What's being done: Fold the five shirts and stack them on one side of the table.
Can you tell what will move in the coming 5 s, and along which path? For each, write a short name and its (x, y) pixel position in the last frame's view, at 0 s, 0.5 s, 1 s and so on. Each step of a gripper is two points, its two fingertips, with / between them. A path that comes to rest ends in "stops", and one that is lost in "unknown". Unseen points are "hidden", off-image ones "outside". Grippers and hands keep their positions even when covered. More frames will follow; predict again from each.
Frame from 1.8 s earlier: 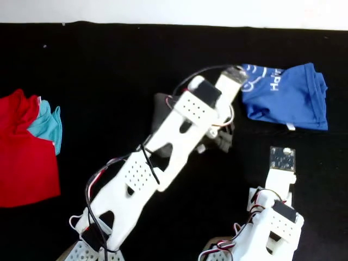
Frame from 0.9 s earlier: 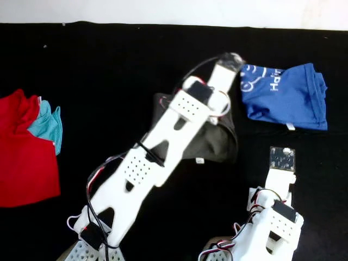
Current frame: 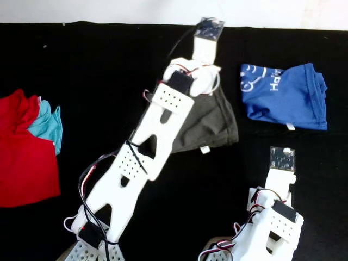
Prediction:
left gripper: (207, 90)/(203, 89) (209, 109)/(199, 104) (206, 129)/(195, 123) (188, 115)/(176, 109) (172, 118)/(161, 113) (159, 129)/(148, 124) (138, 128)/(127, 126) (106, 148)/(95, 151) (90, 159)/(80, 163) stops
right gripper: (260, 194)/(266, 195) (260, 194)/(266, 195) (260, 194)/(266, 195) (260, 194)/(266, 195) (260, 194)/(266, 195) (260, 194)/(266, 195) (262, 186)/(267, 187) (260, 162)/(267, 163) (236, 125)/(248, 124) (212, 107)/(228, 106) (212, 112)/(226, 111)

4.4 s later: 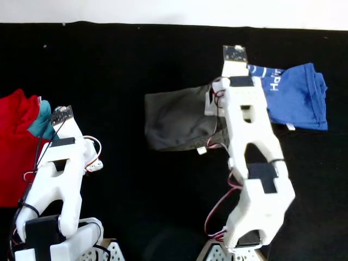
dark grey shirt: (190, 119) (190, 119) (206, 107) (245, 79) (261, 80) (271, 88) (280, 96) stops
right gripper: (212, 107)/(229, 105) (212, 111)/(226, 110) (227, 97)/(233, 96) (253, 58)/(258, 58) (271, 62)/(277, 63) (288, 77)/(294, 79) (306, 92)/(310, 94) (287, 92)/(295, 93) (285, 91)/(294, 92) (294, 90)/(304, 91) (304, 71)/(313, 73)

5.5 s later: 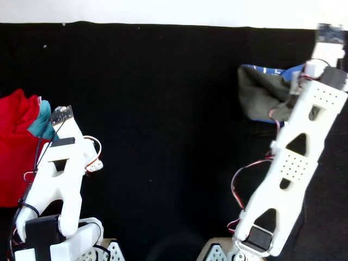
dark grey shirt: (280, 96) (280, 96) (280, 93) (281, 91) (281, 88) (281, 89) (281, 90) (281, 90) (281, 90) (282, 94) (283, 95)
right gripper: (298, 88)/(307, 90) (284, 90)/(296, 92) (289, 81)/(300, 82) (295, 71)/(303, 73) (301, 61)/(307, 63) (303, 76)/(311, 79) (304, 91)/(315, 95) (326, 88)/(337, 94) (309, 99)/(318, 102) (312, 113)/(317, 115) (323, 101)/(331, 105)

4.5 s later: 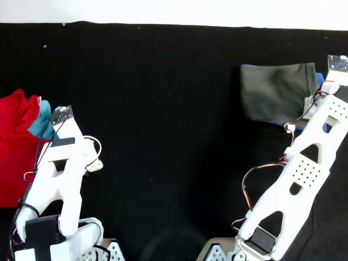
red shirt: (25, 154) (25, 154) (25, 154) (25, 154) (25, 154) (25, 154) (25, 154) (24, 151) (24, 141) (49, 126) (108, 109)
left gripper: (90, 159)/(80, 163) (90, 159)/(80, 163) (90, 159)/(80, 163) (89, 158)/(79, 162) (87, 158)/(76, 162) (77, 161)/(65, 167) (55, 171)/(39, 180) (45, 173)/(35, 179) (45, 142)/(40, 144) (72, 84)/(65, 85) (108, 33)/(97, 30)
right gripper: (312, 113)/(317, 115) (323, 101)/(331, 105) (299, 99)/(309, 103) (271, 119)/(282, 121) (246, 152)/(256, 152) (231, 172)/(241, 170) stops

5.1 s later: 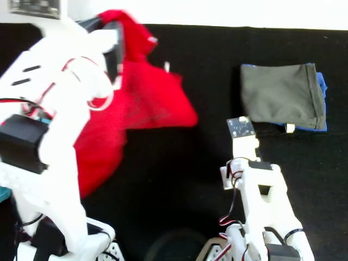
red shirt: (120, 106) (121, 119) (123, 132) (119, 134) (117, 133) (133, 124) (154, 111) (154, 111) (154, 111) (154, 106) (160, 100)
left gripper: (115, 23)/(103, 20) (102, 48)/(90, 47) (90, 72)/(78, 74) outside outside outside (37, 161)/(22, 169) (50, 157)/(34, 165) (51, 156)/(35, 165) (61, 153)/(44, 161) (77, 150)/(59, 156)
right gripper: (231, 172)/(241, 170) (218, 167)/(228, 163) (206, 162)/(216, 157) (156, 165)/(166, 154) (113, 171)/(120, 160) (125, 139)/(132, 132) (154, 100)/(163, 95) (140, 131)/(151, 124) (147, 149)/(155, 144) (168, 124)/(173, 122) (183, 74)/(189, 72)

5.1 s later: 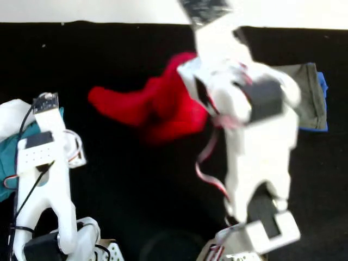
red shirt: (161, 99) (160, 96) (158, 92) (161, 92) (162, 92) (162, 94) (161, 90) (160, 87) (159, 84) (165, 119) (170, 126)
left gripper: (80, 149)/(62, 155) (97, 138)/(79, 144) (114, 126)/(95, 134) (139, 132)/(119, 137) (154, 134)/(138, 137) (157, 130)/(150, 132) (138, 107)/(132, 108) (119, 84)/(113, 84) (100, 61)/(95, 61) (112, 119)/(106, 119) (113, 140)/(106, 140)
right gripper: (186, 64)/(191, 61) (174, 46)/(180, 43) (163, 28)/(168, 26) (171, 27)/(177, 24) (177, 27)/(182, 25) (177, 30)/(183, 28) (197, 24)/(203, 21) (217, 17)/(224, 15) (237, 11)/(244, 9) (226, 80)/(235, 80) (225, 132)/(235, 130)

